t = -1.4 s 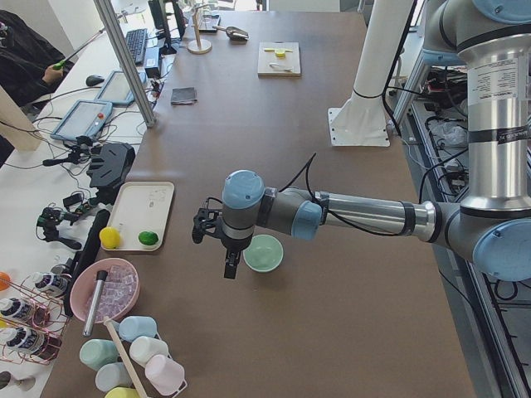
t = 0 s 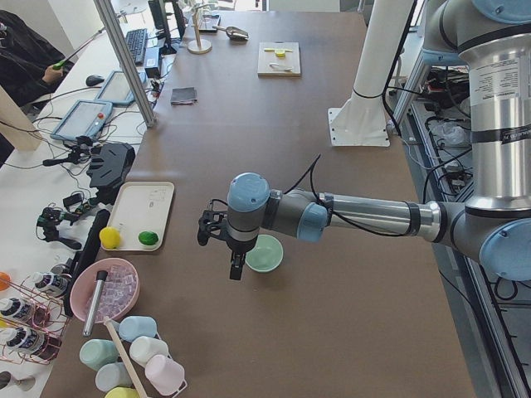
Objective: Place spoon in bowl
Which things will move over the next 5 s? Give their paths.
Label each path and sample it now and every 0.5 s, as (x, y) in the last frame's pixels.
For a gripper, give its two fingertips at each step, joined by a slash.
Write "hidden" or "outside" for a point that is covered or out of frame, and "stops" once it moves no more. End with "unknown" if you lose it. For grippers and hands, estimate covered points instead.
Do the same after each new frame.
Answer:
robot's left gripper: (235, 275)/(240, 247) (236, 276)/(241, 248) (236, 276)/(241, 247) (230, 271)/(237, 243) (232, 272)/(240, 244) (235, 275)/(245, 249) (244, 279)/(253, 254) (251, 280)/(261, 255) (255, 281)/(265, 257) (257, 280)/(265, 262) (258, 264)/(258, 263)

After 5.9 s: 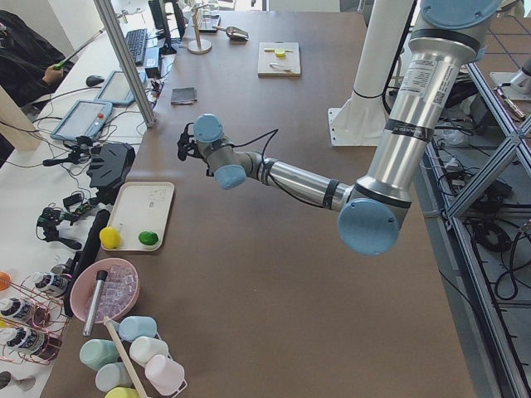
light green bowl: hidden hidden (255, 115) (259, 117) (263, 120) stops
robot's left gripper: (214, 165)/(214, 164) (239, 126)/(239, 126) (257, 127)/(257, 126) (264, 133)/(264, 132) (265, 135)/(265, 134) (265, 135)/(267, 120) (254, 129)/(257, 112) (234, 145)/(240, 128) (228, 150)/(236, 133) (228, 155)/(236, 139) (227, 159)/(235, 142)
robot's right gripper: (252, 9)/(254, 6) (253, 10)/(255, 6) (254, 12)/(256, 8) (254, 12)/(256, 8) (254, 12)/(256, 8) (254, 13)/(256, 9) (256, 16)/(259, 13) (264, 24)/(268, 19) (269, 32)/(274, 27) (273, 43)/(278, 37) (275, 53)/(280, 47)

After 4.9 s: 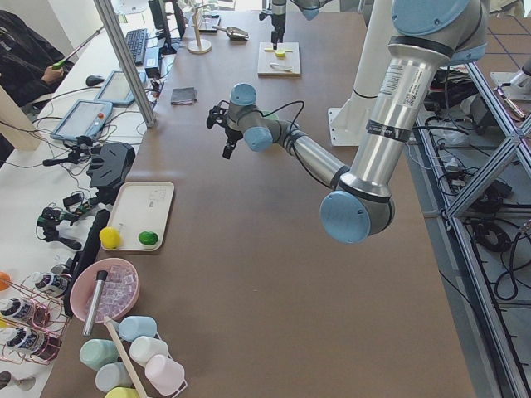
white spoon: (281, 66) (281, 66) (281, 66) (281, 66) (281, 66) (280, 64) (279, 61) (274, 60) (259, 64) (253, 77) (252, 96)
robot's left gripper: (227, 158)/(235, 141) (227, 162)/(235, 145) (227, 163)/(235, 147) (227, 164)/(235, 148) (227, 165)/(235, 148) (227, 165)/(235, 149) (227, 165)/(235, 148) (227, 166)/(235, 149) (223, 182)/(232, 164) (217, 200)/(226, 182) (216, 208)/(224, 189)
robot's right gripper: (275, 51)/(280, 44) (272, 59)/(278, 53) (273, 66)/(279, 59) (274, 68)/(280, 61) (274, 69)/(279, 63) (275, 69)/(279, 64) (275, 68)/(277, 66) (268, 60)/(269, 59) (252, 60)/(253, 59) (237, 80)/(239, 78) (241, 98)/(242, 97)

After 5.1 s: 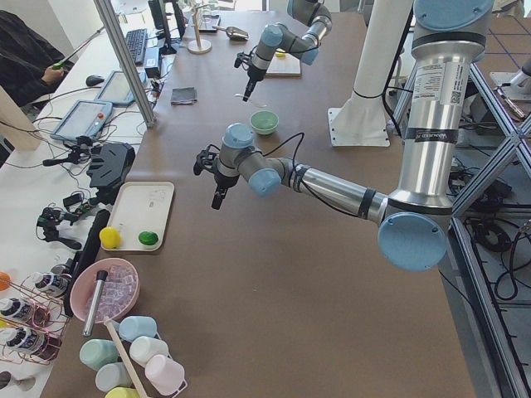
white spoon: (252, 101) (256, 107) (259, 113) (258, 117) (258, 120) stops
robot's left gripper: (216, 208)/(224, 189) (215, 208)/(223, 189) (215, 210)/(223, 191) (216, 212)/(224, 193) (216, 212)/(224, 193) (214, 210)/(223, 191) (218, 213)/(228, 193) (212, 243)/(227, 222) (210, 260)/(223, 236) (215, 279)/(226, 253) (214, 277)/(224, 250)
robot's right gripper: (244, 101)/(245, 100) (251, 108)/(251, 106) (252, 112)/(253, 110) (251, 118)/(251, 116) (252, 121)/(253, 115) (244, 108)/(247, 99) (235, 71)/(237, 63) (238, 43)/(237, 34) (255, 24)/(252, 17) (268, 16)/(266, 10) (268, 12)/(267, 6)

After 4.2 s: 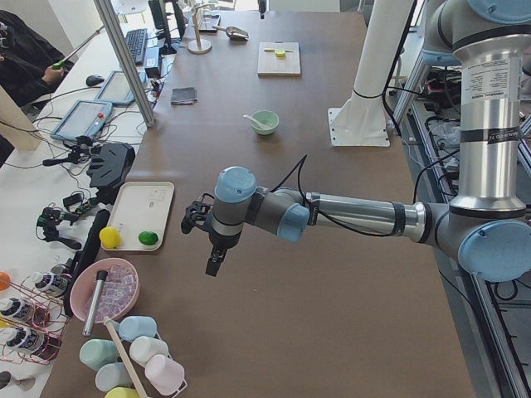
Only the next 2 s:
robot's right gripper: (261, 21)/(259, 14) (269, 14)/(267, 8) stops

